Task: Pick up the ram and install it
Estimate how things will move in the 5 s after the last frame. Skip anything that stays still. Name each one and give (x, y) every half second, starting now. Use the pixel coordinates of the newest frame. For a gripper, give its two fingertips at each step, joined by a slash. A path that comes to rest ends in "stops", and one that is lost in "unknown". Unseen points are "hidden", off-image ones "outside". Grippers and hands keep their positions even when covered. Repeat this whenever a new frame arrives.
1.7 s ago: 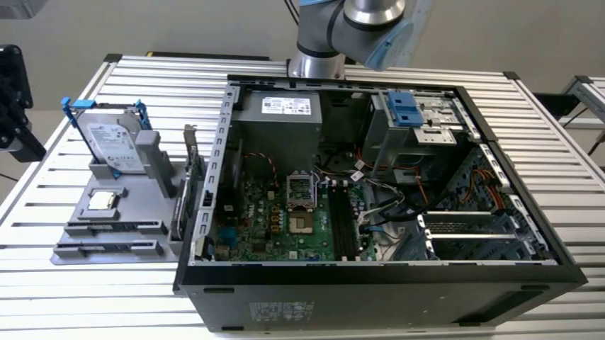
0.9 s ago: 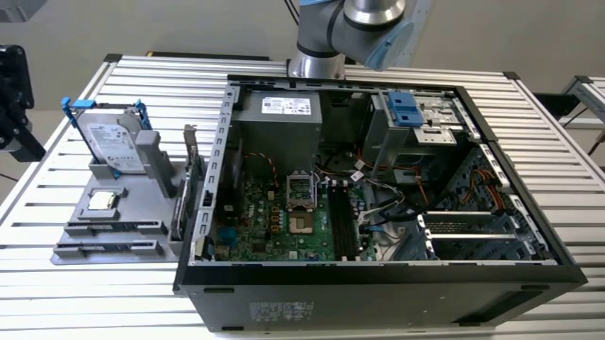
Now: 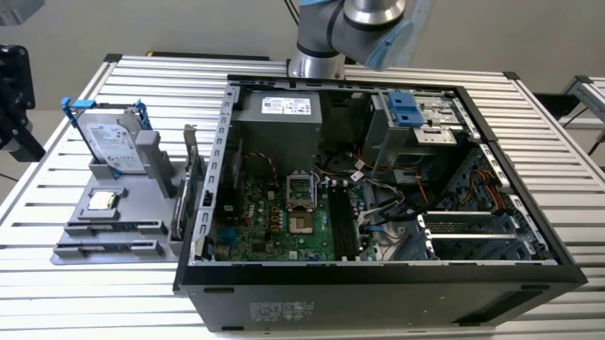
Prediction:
gripper: (33, 158)/(33, 158) (33, 158)/(33, 158) (21, 168)/(38, 144) (1, 184)/(46, 121) (1, 184)/(46, 121) (3, 186)/(48, 123) (5, 188)/(49, 125) (6, 189)/(50, 126) (8, 190)/(51, 128) (11, 194)/(53, 131) (14, 196)/(56, 134)

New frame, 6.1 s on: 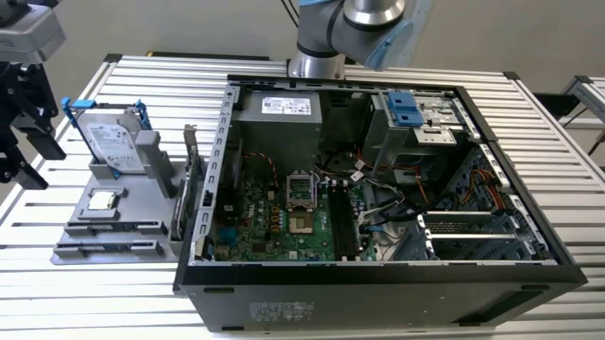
gripper: (19, 199)/(59, 138) (24, 202)/(63, 140) (29, 204)/(67, 143) (32, 205)/(68, 144) (35, 208)/(70, 147) (37, 210)/(72, 149) (39, 212)/(73, 152) (41, 214)/(75, 154) (43, 216)/(77, 156) (46, 218)/(79, 158) (48, 220)/(80, 160)

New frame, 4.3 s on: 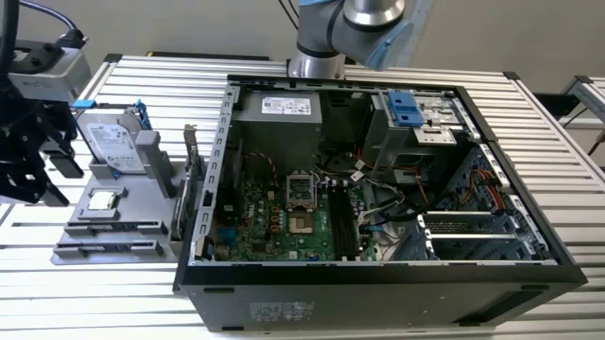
gripper: (45, 217)/(78, 157) (47, 219)/(80, 160) (49, 221)/(81, 161) (51, 222)/(82, 163) (53, 224)/(84, 165) (55, 226)/(86, 167) (58, 228)/(87, 169) (60, 229)/(89, 171) (62, 230)/(91, 173) (62, 233)/(92, 177) (65, 234)/(94, 178)

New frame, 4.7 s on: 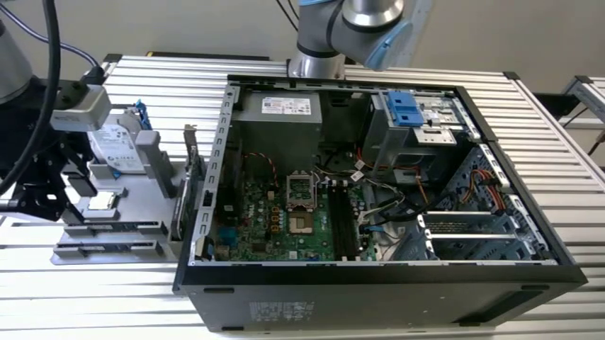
gripper: (63, 234)/(92, 177) (66, 234)/(95, 179) (69, 236)/(97, 181) (70, 237)/(98, 182) (71, 238)/(98, 183) (71, 238)/(99, 183) (73, 239)/(100, 184) (76, 239)/(102, 184) stops

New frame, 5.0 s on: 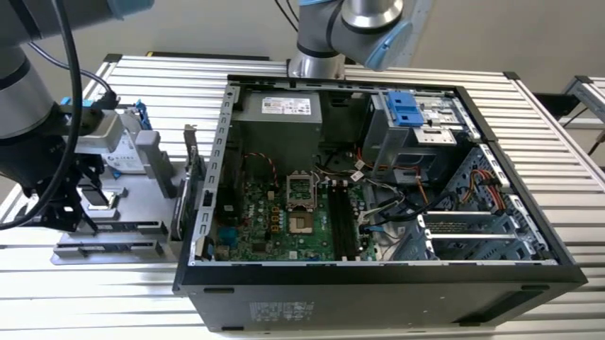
gripper: (79, 242)/(104, 188) (80, 244)/(104, 190) (80, 246)/(105, 191) (81, 248)/(105, 193) (82, 249)/(106, 194) (83, 250)/(107, 196) (83, 251)/(107, 197) (84, 253)/(107, 199) (85, 254)/(108, 200) stops

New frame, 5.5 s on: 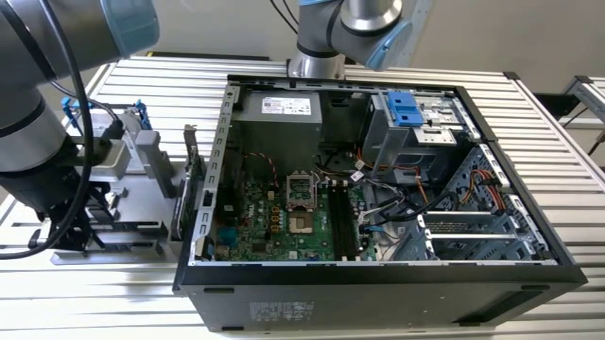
gripper: (87, 260)/(110, 206) (89, 262)/(110, 208) (90, 263)/(110, 209) (91, 264)/(111, 210) (92, 265)/(111, 212) (92, 267)/(112, 213) (93, 268)/(112, 215) (94, 269)/(113, 216) (94, 270)/(113, 217) stops

